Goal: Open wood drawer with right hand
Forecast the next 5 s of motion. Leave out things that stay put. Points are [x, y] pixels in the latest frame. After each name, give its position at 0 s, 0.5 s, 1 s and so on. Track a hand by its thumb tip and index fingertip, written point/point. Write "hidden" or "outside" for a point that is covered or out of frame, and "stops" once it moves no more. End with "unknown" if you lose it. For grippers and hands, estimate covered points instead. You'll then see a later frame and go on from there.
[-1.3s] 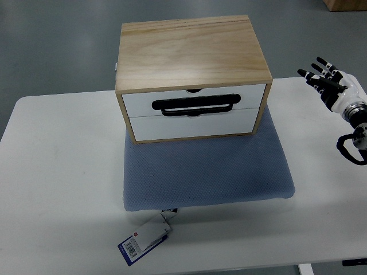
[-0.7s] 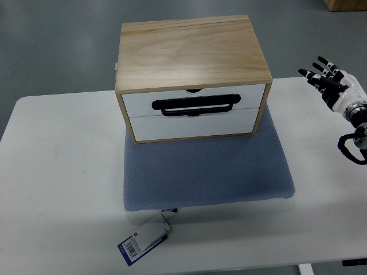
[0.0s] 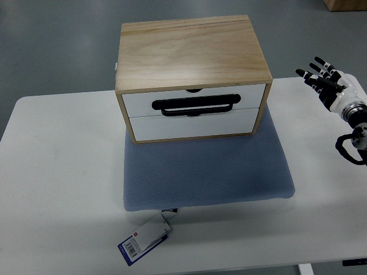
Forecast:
black and white robot hand: [296, 71]/[315, 58] [299, 71]/[318, 58] [305, 67]/[325, 54] [325, 47]/[344, 33] outside outside [249, 61]/[222, 18] [220, 95]/[186, 57] [204, 118]/[173, 83] [199, 132]/[172, 99] [207, 135]/[183, 102]

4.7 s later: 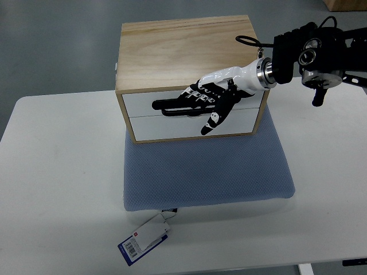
white-front wooden drawer with black handle: [190, 70] [190, 70] [192, 81] [193, 90] [194, 95] stops
black and white robot hand: [202, 133]/[176, 101] [211, 136]/[188, 102] [223, 147]/[197, 114] [228, 159]/[198, 124] [237, 163]/[205, 129] [239, 150]/[202, 117] [259, 75]/[233, 57] [279, 9]/[268, 5] [286, 28]/[286, 21] [293, 47]/[304, 38] [299, 62]/[319, 51]

